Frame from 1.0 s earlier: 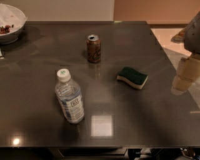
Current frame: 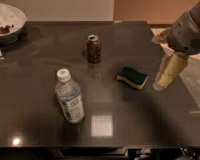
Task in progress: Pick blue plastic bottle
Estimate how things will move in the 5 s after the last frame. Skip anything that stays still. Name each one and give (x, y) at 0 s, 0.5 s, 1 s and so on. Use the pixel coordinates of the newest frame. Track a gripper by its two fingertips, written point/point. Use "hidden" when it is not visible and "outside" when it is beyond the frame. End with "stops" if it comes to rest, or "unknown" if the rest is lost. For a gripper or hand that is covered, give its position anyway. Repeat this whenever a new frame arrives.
clear plastic bottle with blue and white label: (70, 98) (70, 98) (70, 98) (70, 98) (70, 98) (70, 98) (70, 98) (70, 98) (70, 98) (77, 84) (86, 66)
robot gripper: (158, 88)/(152, 40) (137, 89)/(131, 41) (117, 93)/(110, 45) (104, 101)/(96, 51) (91, 109)/(82, 58) (84, 114)/(73, 62) (79, 118)/(67, 65) (69, 112)/(65, 77) (65, 109)/(64, 81) (72, 95)/(72, 67) (80, 77)/(82, 49)

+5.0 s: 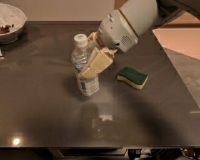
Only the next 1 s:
clear plastic bottle with blue and white label: (86, 66) (91, 51) (95, 38)
robot gripper: (80, 77)/(82, 49) (86, 61)/(89, 32) (91, 49)/(94, 19)

